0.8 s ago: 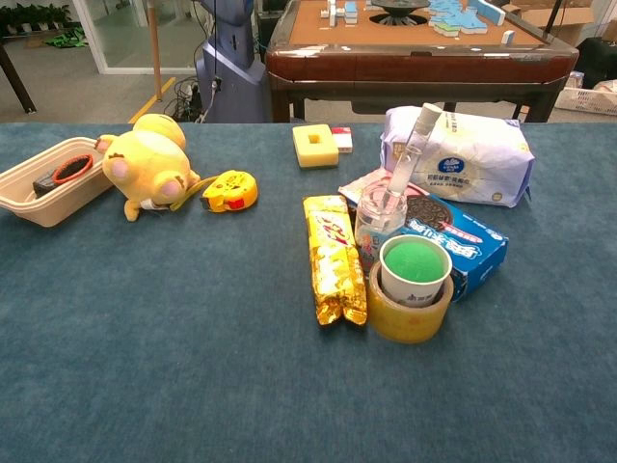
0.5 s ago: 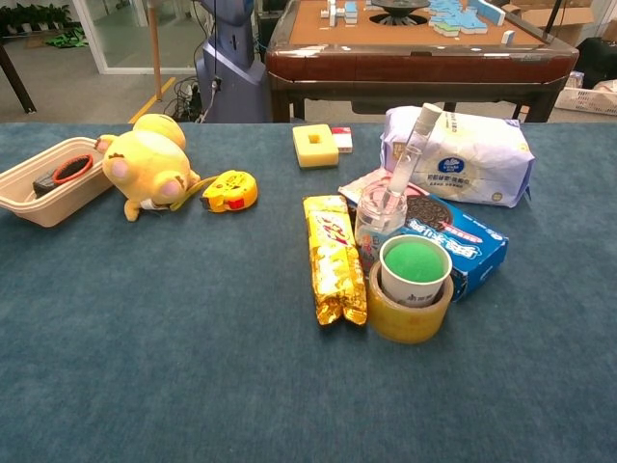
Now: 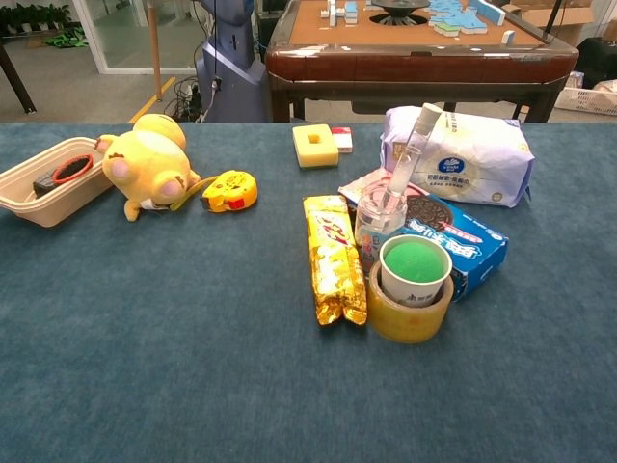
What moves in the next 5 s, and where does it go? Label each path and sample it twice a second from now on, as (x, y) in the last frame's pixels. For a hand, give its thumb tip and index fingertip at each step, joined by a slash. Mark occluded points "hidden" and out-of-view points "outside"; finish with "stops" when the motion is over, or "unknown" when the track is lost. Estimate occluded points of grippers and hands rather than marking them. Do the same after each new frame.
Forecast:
clear test tube with white stopper: (400, 181) (400, 181) (400, 181) (400, 181) (397, 179) (393, 159) (430, 104) (517, 58) (534, 77) (560, 90) (553, 86)
five-fingered robot hand: outside outside (414, 182)/(408, 153) (397, 188)/(395, 163) (391, 187)/(389, 165) (385, 169)/(384, 151) (428, 103)/(426, 90) (522, 43)/(518, 31) (537, 66)/(531, 55) (556, 88)/(552, 75) (555, 77)/(550, 67)

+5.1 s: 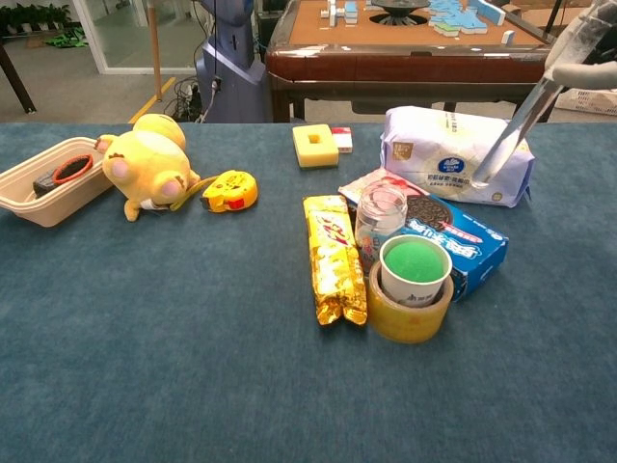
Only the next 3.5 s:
clear test tube with white stopper: (550, 85) (563, 88) (565, 86) (524, 84) (443, 90) (412, 120) (402, 166) (398, 190)
five-fingered robot hand: (553, 73)/(548, 64) (561, 85)/(557, 72) (563, 84)/(560, 71) (523, 78)/(520, 67) (443, 82)/(439, 73) (407, 123)/(406, 110) (401, 172)/(394, 133) (405, 195)/(389, 119)

